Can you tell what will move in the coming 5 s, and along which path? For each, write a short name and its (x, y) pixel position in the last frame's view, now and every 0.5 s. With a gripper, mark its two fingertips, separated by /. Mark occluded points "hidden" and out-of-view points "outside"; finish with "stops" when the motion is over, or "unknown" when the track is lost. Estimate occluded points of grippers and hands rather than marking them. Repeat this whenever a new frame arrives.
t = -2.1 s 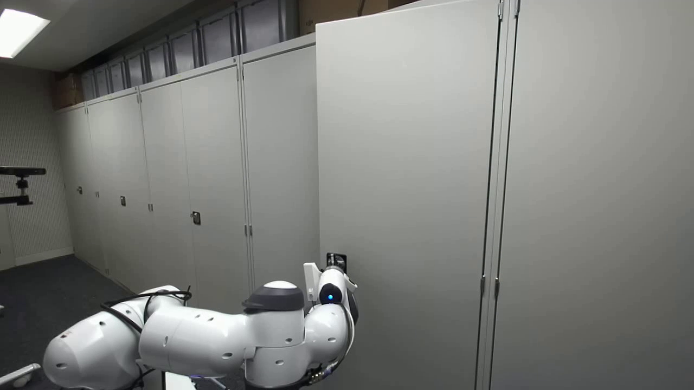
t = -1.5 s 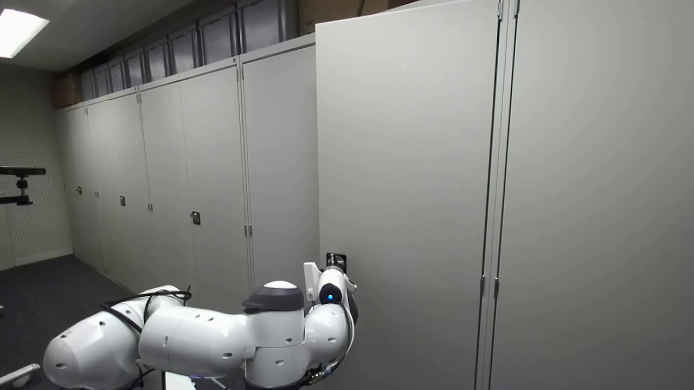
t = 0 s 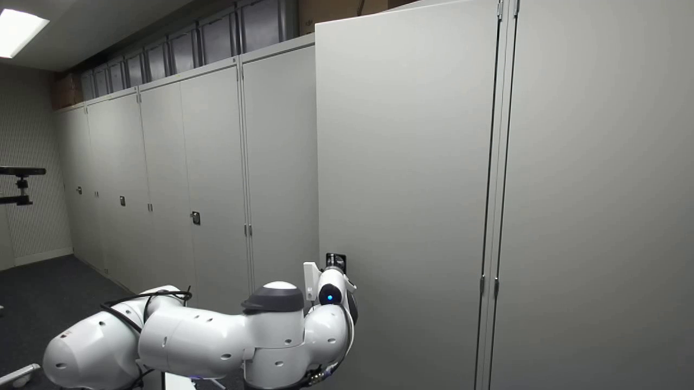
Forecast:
gripper: (334, 267)/(333, 260) (334, 267)/(333, 260) (331, 267)/(331, 257) (315, 256)/(315, 237) (318, 265)/(317, 245) (322, 275)/(318, 255) (326, 282)/(316, 263) (326, 284)/(312, 267) (330, 284)/(313, 271) (335, 283)/(318, 271) (338, 276)/(320, 267)

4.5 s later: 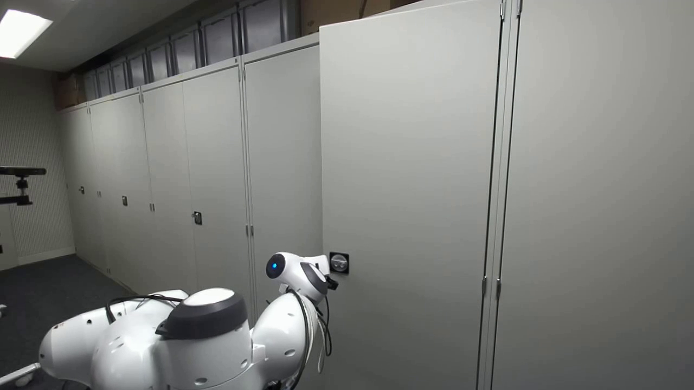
gripper: (335, 283)/(318, 272) (338, 277)/(320, 267) (341, 264)/(323, 258) (348, 248)/(329, 246) (347, 242)/(333, 242) (340, 239)/(337, 239) (342, 236)/(342, 236) (343, 234)/(343, 234) (345, 235)/(345, 235) (348, 236)/(348, 236) (352, 236)/(352, 236)

